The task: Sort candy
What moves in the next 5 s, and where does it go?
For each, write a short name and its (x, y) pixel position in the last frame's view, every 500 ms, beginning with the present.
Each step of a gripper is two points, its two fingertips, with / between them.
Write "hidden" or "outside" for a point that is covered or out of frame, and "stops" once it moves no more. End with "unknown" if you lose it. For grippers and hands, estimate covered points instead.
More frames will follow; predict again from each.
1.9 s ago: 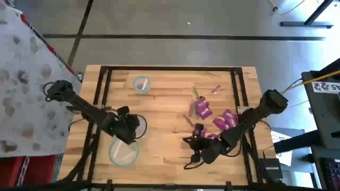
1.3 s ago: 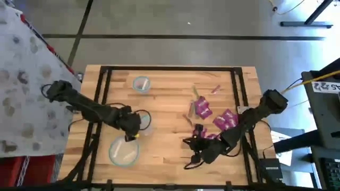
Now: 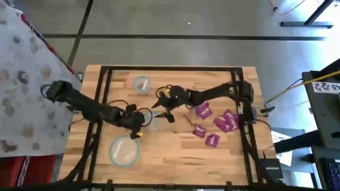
clear plastic container: (153, 121) (153, 122) (156, 121) (161, 124) (166, 129) (167, 130) (167, 130) stops
round teal-rimmed lid: (157, 115) (156, 116) (157, 117) (162, 121) (166, 128) (167, 129) (167, 129) stops
robot's left gripper: (142, 119)/(143, 125) (145, 119)/(146, 125) (146, 117)/(149, 122) (151, 116)/(153, 122) (152, 119)/(154, 125) (164, 131)/(165, 137) (169, 128)/(169, 133) (170, 128)/(170, 132) stops
robot's right gripper: (154, 117)/(152, 109) (153, 121)/(151, 117) (155, 118)/(154, 116) (163, 130)/(162, 128) (167, 139)/(166, 134) (180, 155)/(176, 147) (178, 144)/(177, 136) (177, 144)/(176, 136) (182, 155)/(178, 148) (178, 157)/(175, 149) (174, 152)/(174, 143)

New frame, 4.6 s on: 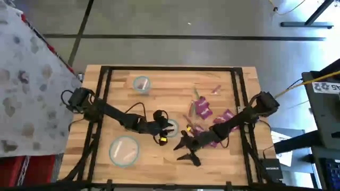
robot's right gripper: (176, 159)/(174, 150) (174, 154)/(174, 145) (174, 141)/(176, 133) (186, 129)/(189, 121) (175, 151)/(175, 143) (177, 141)/(178, 133) (174, 146)/(175, 138) (168, 146)/(169, 138) (170, 151)/(170, 144) (181, 127)/(183, 123) (181, 142)/(181, 137)

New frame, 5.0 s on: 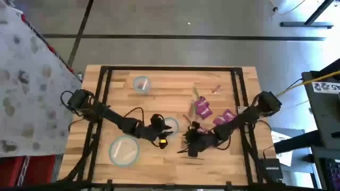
clear plastic container: (169, 127) (169, 127) (170, 128) (172, 129) (175, 133) (174, 133) (174, 136) (172, 138) (168, 137) (164, 136) (165, 135)
round teal-rimmed lid: (169, 126) (169, 126) (170, 126) (172, 129) (173, 133) (172, 133) (171, 136) (165, 136) (164, 137) (163, 138) (165, 135)
robot's left gripper: (170, 131)/(171, 134) (170, 131)/(171, 134) (170, 131)/(171, 134) (173, 132)/(174, 136) (173, 128)/(175, 132) (175, 131)/(176, 135) (174, 132)/(174, 136) (173, 132)/(173, 136) (159, 137)/(160, 141) (160, 136)/(161, 140) (162, 133)/(163, 137)
robot's right gripper: (181, 141)/(182, 136) (171, 147)/(172, 142) (170, 141)/(171, 137) (175, 139)/(176, 138) (179, 141)/(179, 141) (179, 144)/(179, 144) (179, 146)/(179, 146) (180, 149)/(178, 145) (178, 152)/(174, 145) (174, 139)/(172, 130) (174, 136)/(172, 128)

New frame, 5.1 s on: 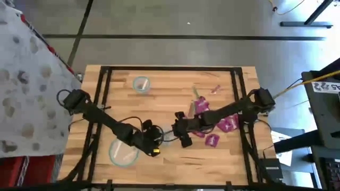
clear plastic container: (166, 135) (162, 132) (158, 131) (159, 129) (160, 127) (163, 128) (167, 130) stops
round teal-rimmed lid: (165, 134) (161, 130) (157, 129) (159, 127) (160, 124) (163, 126) (167, 129) stops
robot's left gripper: (164, 133)/(165, 136) (166, 128)/(167, 132) (152, 123)/(153, 126) (156, 129)/(158, 133) (159, 120)/(161, 124) (162, 125)/(163, 129) (163, 128)/(164, 131) (164, 131)/(166, 134) (168, 132)/(169, 136) stops
robot's right gripper: (174, 136)/(172, 129) (174, 136)/(173, 130) (167, 160)/(165, 153) (168, 142)/(169, 135) (173, 141)/(173, 134) (168, 143)/(167, 137) (168, 148)/(167, 142) (171, 146)/(170, 139) (181, 131)/(183, 125) (171, 147)/(172, 141) (167, 144)/(169, 138)

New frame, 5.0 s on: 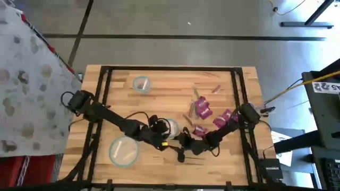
clear plastic container: (169, 130) (169, 130) (169, 134) (169, 137) (169, 138) (167, 136) stops
round teal-rimmed lid: (169, 128) (169, 128) (170, 133) (171, 135) (171, 134) (170, 127) (168, 117) (167, 110) stops
robot's left gripper: (167, 132)/(169, 135) (167, 132)/(168, 136) (169, 136)/(170, 140) (170, 138)/(171, 142) (168, 140)/(169, 144) (163, 133)/(164, 138) (159, 133)/(161, 137) (155, 133)/(157, 137) (149, 130)/(151, 134) (147, 127)/(149, 130) (148, 127)/(150, 130)
robot's right gripper: (167, 144)/(169, 138) (168, 155)/(168, 147) (175, 155)/(173, 148) (171, 151)/(169, 146) (169, 147)/(169, 147) (166, 128)/(166, 128) (162, 115)/(162, 114) (168, 113)/(169, 105) (185, 127)/(185, 119) (197, 138)/(197, 131) (197, 133)/(198, 128)

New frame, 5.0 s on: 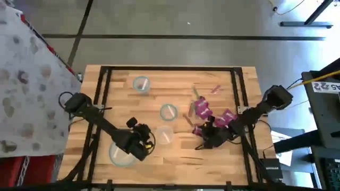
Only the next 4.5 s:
purple candy packet: (199, 131) (193, 132) (180, 132) (172, 135) (170, 139) stops
purple candy packet: hidden hidden (212, 141) (212, 141) (212, 141) (212, 141) (212, 140) (212, 139) (200, 137) (174, 136)
robot's left gripper: (148, 127)/(150, 130) (149, 128)/(151, 131) (153, 128)/(155, 132) (159, 131)/(161, 135) stops
robot's right gripper: (197, 133)/(198, 128) (195, 133)/(195, 132) (177, 135)/(177, 135) (168, 134)/(168, 133) (172, 137)/(171, 131) (202, 150)/(201, 144) (207, 148)/(206, 143) (208, 142)/(208, 141) (198, 140)/(198, 140) (171, 144)/(171, 144)

